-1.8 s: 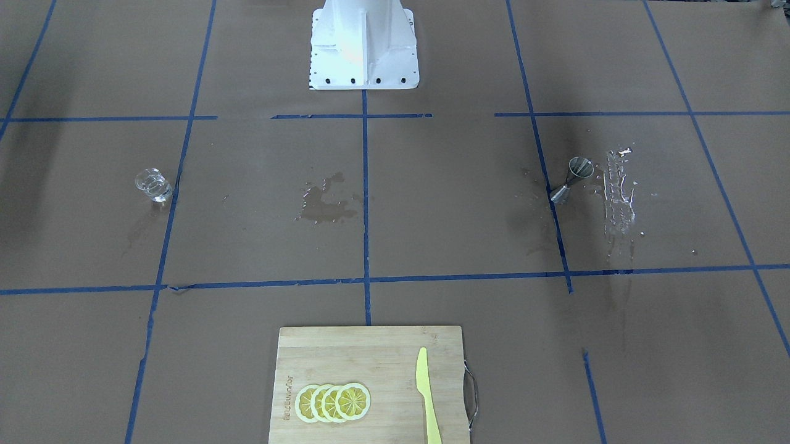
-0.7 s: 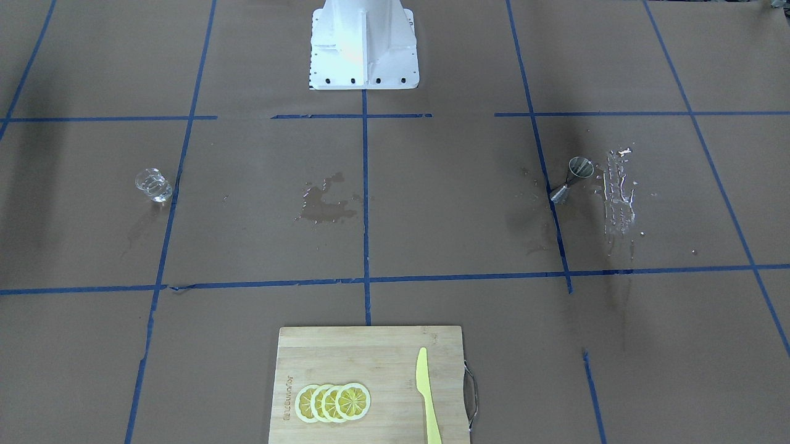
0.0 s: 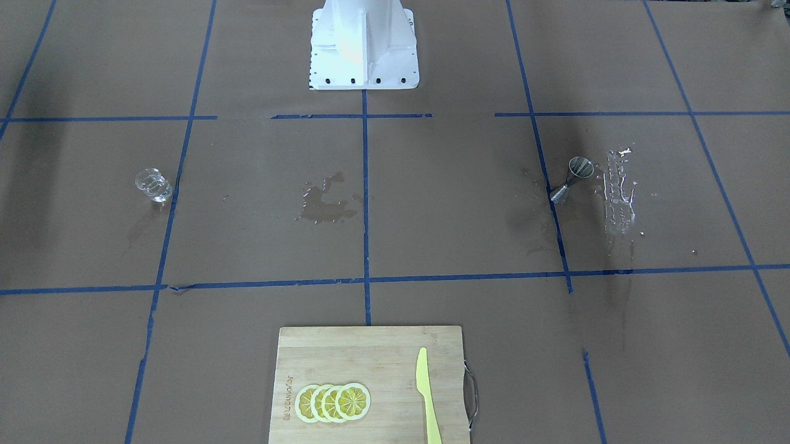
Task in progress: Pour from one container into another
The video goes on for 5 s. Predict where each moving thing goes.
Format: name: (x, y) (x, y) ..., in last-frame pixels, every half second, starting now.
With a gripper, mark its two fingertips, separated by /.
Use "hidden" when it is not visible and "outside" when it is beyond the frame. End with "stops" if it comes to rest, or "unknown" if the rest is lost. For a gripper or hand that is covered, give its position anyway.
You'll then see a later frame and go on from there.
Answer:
robot's left gripper: outside outside/(752, 180) (685, 214)/(636, 191) (627, 193)/(581, 176) (606, 179)/(560, 169) (607, 182)/(562, 174) (598, 188)/(556, 180) (588, 195)/(549, 187) (579, 197)/(556, 193) stops

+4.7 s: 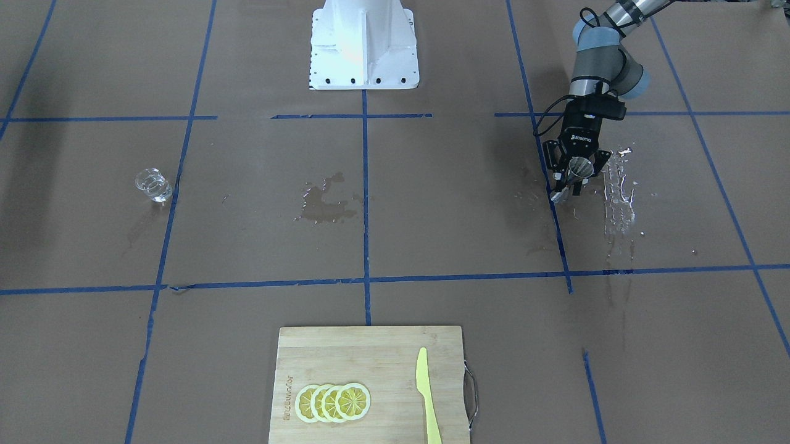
steel double-cone jigger: (571, 179) (572, 179) (573, 179) (566, 171) (555, 160) (544, 149) (508, 156) (464, 171) (413, 173) (363, 176) (344, 176)
robot's left gripper: (575, 197)/(559, 194) (576, 197)/(560, 193) (574, 195)/(561, 193) (570, 191)/(561, 189) (565, 180)/(555, 177) (541, 165)/(532, 159) (505, 165)/(498, 157) (458, 190)/(453, 181) (394, 218)/(390, 209) (349, 200)/(346, 191) (339, 192)/(337, 183)

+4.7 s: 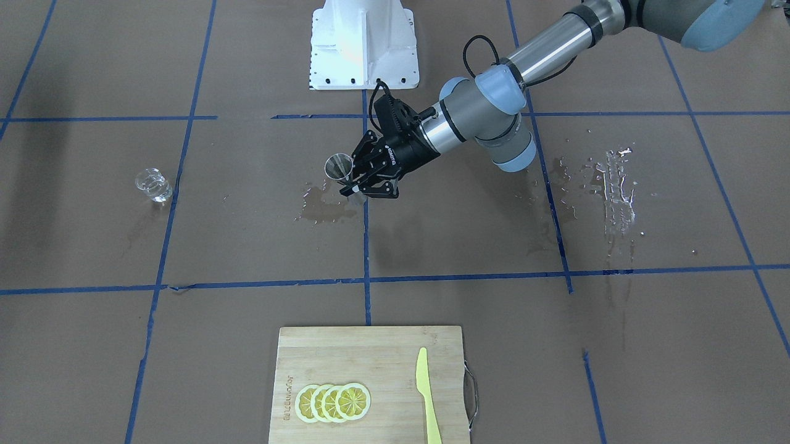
robot's right gripper: outside outside (23, 188)/outside (109, 192)/(61, 189) (145, 178)/(98, 176) (159, 177)/(110, 175) (161, 186)/(113, 183) (169, 191)/(121, 188) (168, 198)/(121, 194) stops

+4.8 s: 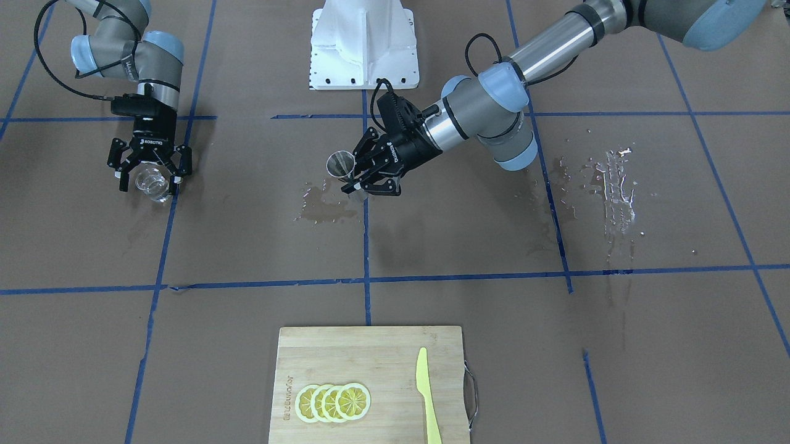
steel double-cone jigger: (346, 174) (346, 174) (346, 174) (346, 174) (347, 174) (348, 174) (351, 172) (355, 170) (357, 168) stops
small clear glass cup: (154, 186) (154, 186) (154, 186) (154, 186) (154, 185) (153, 184) (158, 176) (164, 166) (180, 159) (212, 157) (243, 156)
robot's left gripper: (343, 192)/(340, 182) (343, 192)/(340, 182) (343, 191)/(340, 182) (344, 192)/(341, 182) (345, 191)/(343, 182) (345, 191)/(342, 181) (345, 190)/(342, 181) (349, 188)/(347, 178) (353, 184)/(351, 176) stops
robot's right gripper: (169, 201)/(123, 197) (172, 200)/(126, 197) (171, 202)/(128, 198) (170, 204)/(135, 201) (169, 205)/(137, 203) (164, 206)/(140, 204) (169, 200)/(145, 199) (182, 188)/(155, 188) (188, 181)/(160, 183) (226, 175)/(198, 177) (259, 178)/(231, 181)

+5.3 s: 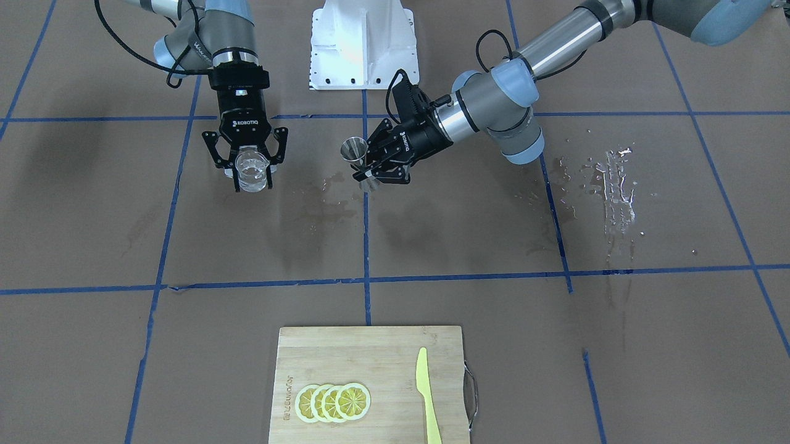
small clear glass cup: (252, 170) (266, 166) (280, 161) (295, 156) (306, 149) (318, 142) stops
robot's right gripper: (269, 192)/(240, 195) (296, 198)/(266, 200) (303, 188)/(273, 190) (311, 179)/(282, 179) (323, 168)/(296, 167) (333, 166)/(307, 164) (331, 167)/(305, 164) (326, 169)/(302, 164) (326, 167)/(303, 162) stops

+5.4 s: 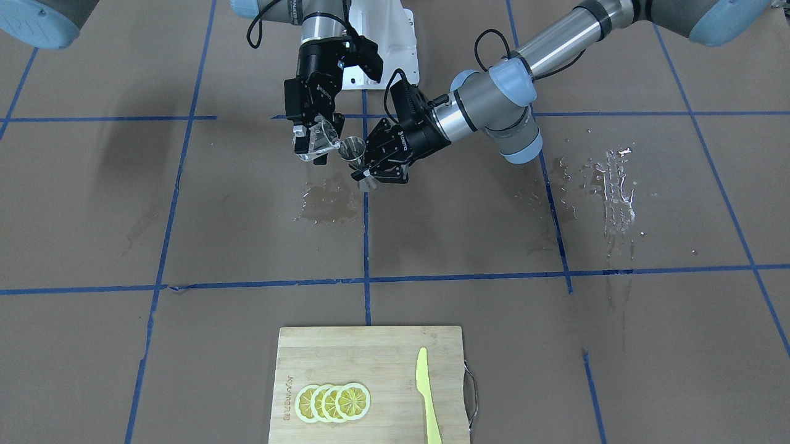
steel double-cone jigger: (358, 163) (358, 163) (358, 163) (358, 163) (358, 163) (360, 164) (365, 167) (371, 171) (389, 174) (426, 176) (462, 179)
small clear glass cup: (318, 141) (318, 141) (318, 141) (317, 140) (315, 134) (311, 131) (305, 135) (298, 138) (292, 142) (289, 144) (285, 147)
robot's left gripper: (353, 179)/(351, 170) (353, 179)/(351, 171) (353, 179)/(351, 171) (353, 180)/(351, 171) (353, 180)/(351, 171) (353, 180)/(351, 171) (355, 182)/(353, 173) (360, 187)/(358, 178) (375, 192)/(372, 183) (407, 199)/(403, 191) (458, 197)/(453, 188)
robot's right gripper: (320, 167)/(304, 156) (319, 167)/(304, 156) (319, 166)/(304, 155) (319, 166)/(305, 155) (323, 155)/(307, 144) (319, 156)/(298, 147) (319, 154)/(295, 147) (307, 165)/(281, 159) (300, 170)/(273, 164) (296, 173)/(269, 167) (293, 174)/(266, 168)

